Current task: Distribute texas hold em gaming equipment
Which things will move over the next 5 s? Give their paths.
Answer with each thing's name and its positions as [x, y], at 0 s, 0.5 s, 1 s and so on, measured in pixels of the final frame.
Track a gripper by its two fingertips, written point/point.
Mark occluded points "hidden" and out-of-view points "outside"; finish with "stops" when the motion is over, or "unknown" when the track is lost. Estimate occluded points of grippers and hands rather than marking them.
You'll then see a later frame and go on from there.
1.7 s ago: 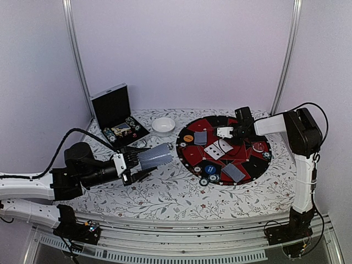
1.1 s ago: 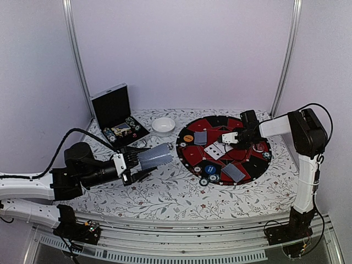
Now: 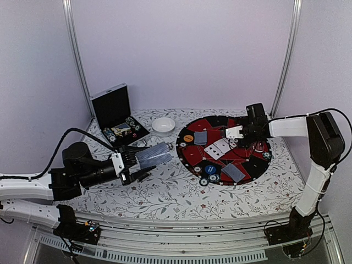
blue-backed card deck: [153, 156] [137, 134] [121, 113] [114, 109] [107, 106] [108, 107] stops
robot's left gripper: [149, 149]/[155, 166] [138, 132]/[147, 146] [115, 111]/[127, 119] [105, 106]/[117, 113] [102, 105]/[114, 111] [103, 107]/[114, 113] stops
robot's right gripper: [235, 142]/[234, 124] [186, 118]/[199, 103] [144, 159]/[160, 152] [133, 176]/[151, 168] [134, 182]/[147, 171] [135, 186]/[147, 175] [137, 186]/[149, 174] [138, 182]/[148, 173] [141, 182]/[151, 173] [155, 164]/[166, 157] [181, 143]/[193, 139]

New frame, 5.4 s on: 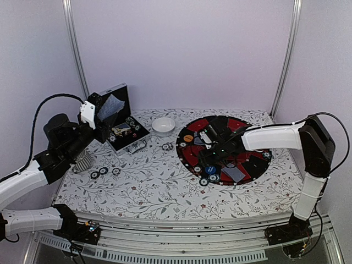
blue-backed card deck: [110, 108] [111, 108] [114, 110] [129, 120] [142, 140] stops
blue-backed playing card: hidden hidden hidden hidden hidden [143, 141] [144, 140] [150, 137] [178, 117] [233, 119] [238, 126]
robot's left gripper: [105, 108]/[116, 114] [106, 108]/[117, 115] [106, 108]/[117, 115] [127, 119]/[134, 130] [141, 138]/[144, 153] [142, 139]/[145, 155] [141, 140]/[144, 155] [140, 139]/[144, 154] stops
robot's right gripper: [200, 160]/[212, 156] [243, 168]/[253, 167] [242, 159]/[252, 159] [213, 125]/[228, 123] [174, 115]/[191, 105] [150, 141]/[162, 127] [152, 142]/[162, 132] [158, 138]/[159, 137] [180, 119]/[181, 119] [242, 115]/[243, 115] [242, 126]/[242, 126]

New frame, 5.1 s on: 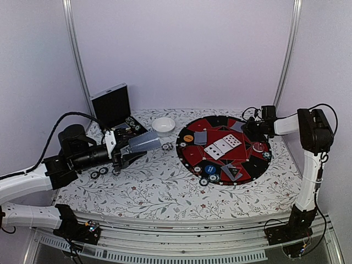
blue-backed playing card: [238, 127] [239, 132] stops
blue-backed playing card: hidden hidden hidden hidden [144, 141] [144, 141] [153, 134] [174, 117] [200, 118] [228, 124] [247, 128]
robot's right gripper: [242, 127]/[242, 127] [241, 132]/[243, 135] [245, 120]/[253, 128] [197, 107]/[209, 101] [149, 137]/[156, 120] [150, 140]/[159, 126] [157, 136]/[159, 132] [171, 122]/[171, 122] [245, 95]/[245, 95] [256, 120]/[256, 120] [252, 127]/[252, 128]

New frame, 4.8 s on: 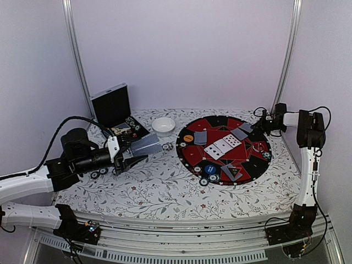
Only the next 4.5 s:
blue-backed card deck: [146, 146] [146, 146] [146, 146] [157, 163] [163, 178] [164, 187] [164, 190] stops
robot's left gripper: [143, 142]/[147, 156] [143, 142]/[147, 156] [143, 142]/[148, 156] [159, 158]/[163, 170] [160, 177]/[166, 187] [159, 184]/[168, 199] [149, 160]/[162, 178] [90, 121]/[112, 122] [69, 141]/[90, 138] [74, 139]/[94, 137]
robot's right gripper: [252, 127]/[252, 127] [251, 127]/[253, 130] [254, 116]/[265, 125] [251, 98]/[268, 103] [251, 102]/[268, 106] [254, 100]/[270, 104] [252, 104]/[267, 106] [272, 131]/[287, 135] [271, 138]/[287, 140] [267, 137]/[283, 136]

